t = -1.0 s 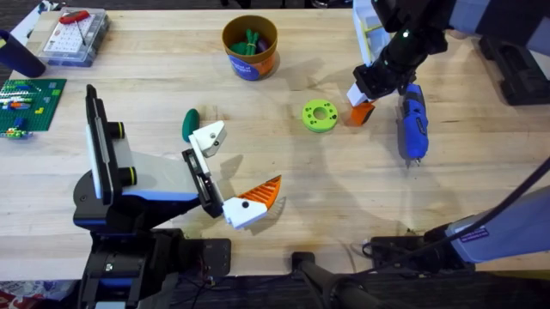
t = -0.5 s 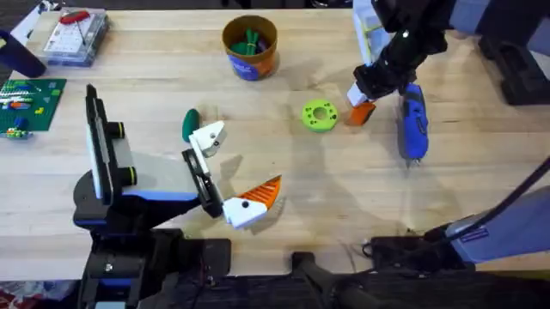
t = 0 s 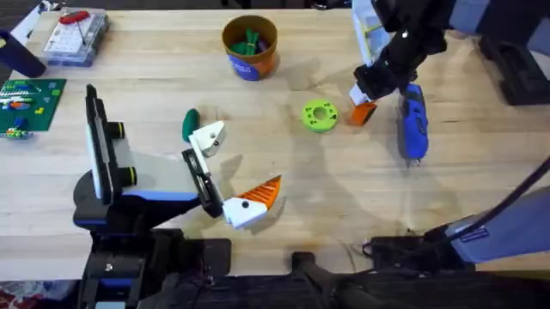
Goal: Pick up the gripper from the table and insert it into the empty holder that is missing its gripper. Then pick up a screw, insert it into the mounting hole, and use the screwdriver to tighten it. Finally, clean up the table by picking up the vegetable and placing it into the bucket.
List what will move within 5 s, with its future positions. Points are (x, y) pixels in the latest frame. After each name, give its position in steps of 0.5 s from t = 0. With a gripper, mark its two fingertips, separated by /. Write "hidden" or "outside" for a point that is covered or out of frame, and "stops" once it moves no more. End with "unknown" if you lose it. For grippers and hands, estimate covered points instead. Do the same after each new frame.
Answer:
orange gripper finger piece: (363, 113) (363, 113) (363, 113) (363, 113) (363, 113) (363, 113) (363, 113) (363, 113) (372, 93) (360, 72) (325, 84)
robot's right gripper: (364, 104)/(364, 104) (365, 104)/(365, 104) (348, 112)/(381, 98) (354, 118)/(388, 103) (366, 114)/(402, 97) (362, 118)/(396, 103) (363, 118)/(383, 109) (373, 114)/(373, 114) (380, 101)/(380, 101) (380, 82)/(380, 82) (325, 85)/(325, 85)

